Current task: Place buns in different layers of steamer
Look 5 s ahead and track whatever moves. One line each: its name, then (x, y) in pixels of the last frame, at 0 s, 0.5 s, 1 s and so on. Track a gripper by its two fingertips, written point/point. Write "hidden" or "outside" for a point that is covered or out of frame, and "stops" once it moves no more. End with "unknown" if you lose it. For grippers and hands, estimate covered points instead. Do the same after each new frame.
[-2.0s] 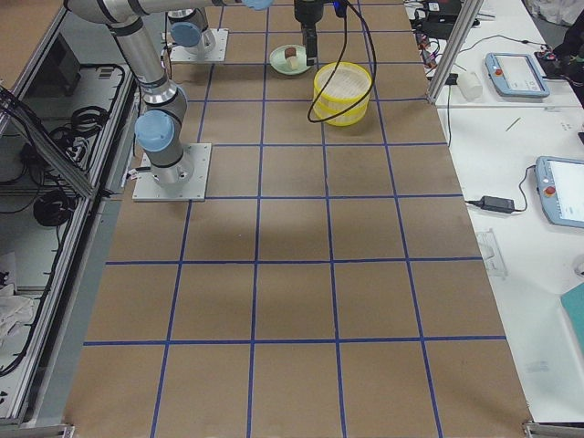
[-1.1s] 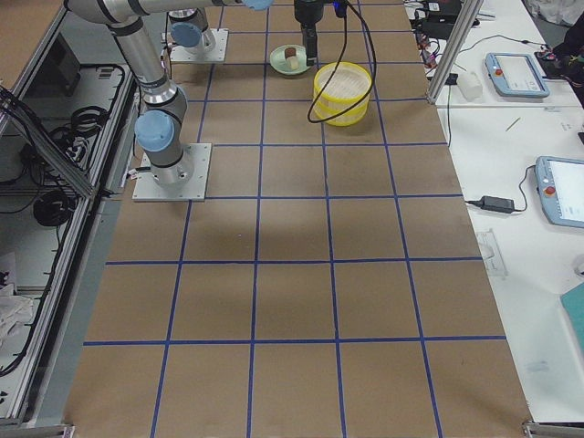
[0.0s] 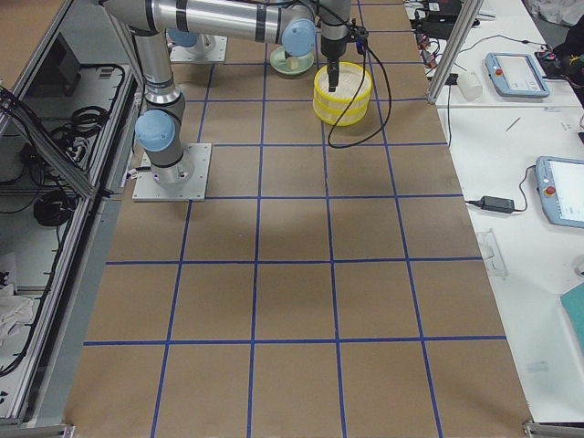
yellow upper steamer layer: (342, 87) (342, 87) (342, 87) (341, 86) (340, 84) (340, 86) (342, 98) (340, 109) (339, 120) (338, 122) (338, 109)
robot's left gripper: (301, 41)/(292, 48) (300, 50)/(291, 58) (297, 57)/(289, 64) (293, 61)/(287, 66) (297, 58)/(296, 60) (309, 41)/(308, 42) (325, 34)/(324, 34) (338, 54)/(338, 54) (336, 78)/(335, 79) (336, 82)/(334, 85) (340, 70)/(334, 79)
robot's right gripper: (330, 71)/(331, 90) (337, 78)/(336, 95) (340, 92)/(339, 108) (339, 100)/(338, 109) (338, 102)/(338, 104) (340, 100)/(340, 102) (343, 127)/(343, 129) (339, 148)/(339, 150) (339, 149)/(339, 151) (339, 148)/(339, 150) (339, 139)/(339, 141)

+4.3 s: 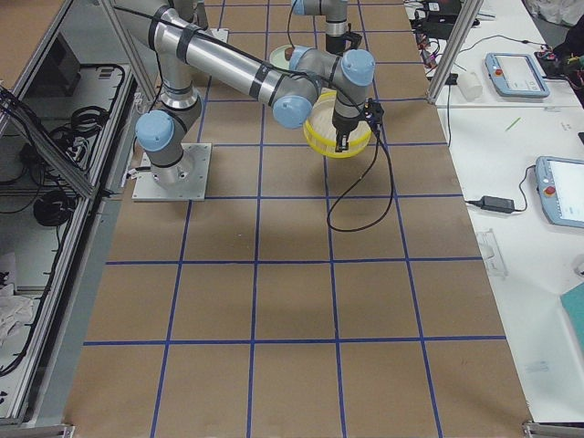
yellow upper steamer layer: (338, 127) (338, 113) (339, 99) (339, 86) (338, 82) (337, 80) (338, 82) stops
robot's left gripper: (335, 83)/(334, 84) (339, 74)/(334, 82) (338, 54)/(333, 65) (328, 35)/(325, 45) (309, 39)/(306, 49) (299, 43)/(295, 53) (294, 47)/(289, 56) (289, 51)/(286, 58) (291, 53)/(290, 55) (309, 40)/(308, 42) (320, 32)/(320, 33)
robot's right gripper: (339, 148)/(339, 150) (339, 145)/(339, 147) (338, 120)/(338, 122) (336, 100)/(335, 102) (332, 91)/(332, 92) (333, 95)/(333, 96) (335, 98)/(335, 99) (335, 99)/(334, 101) (334, 100)/(334, 102) (334, 101)/(334, 103) (337, 87)/(335, 101)

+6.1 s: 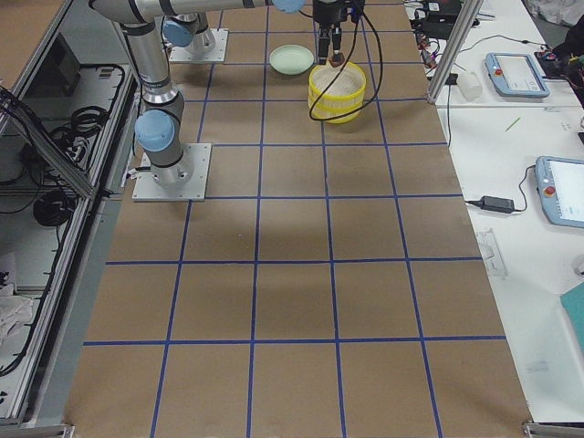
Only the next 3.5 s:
brown bun: (337, 60) (337, 66) (338, 71) stops
robot's left gripper: (336, 61)/(336, 61) (337, 66)/(338, 68) (337, 62)/(339, 65) (333, 46)/(334, 53) (320, 15)/(318, 27) outside/(307, 1) outside outside

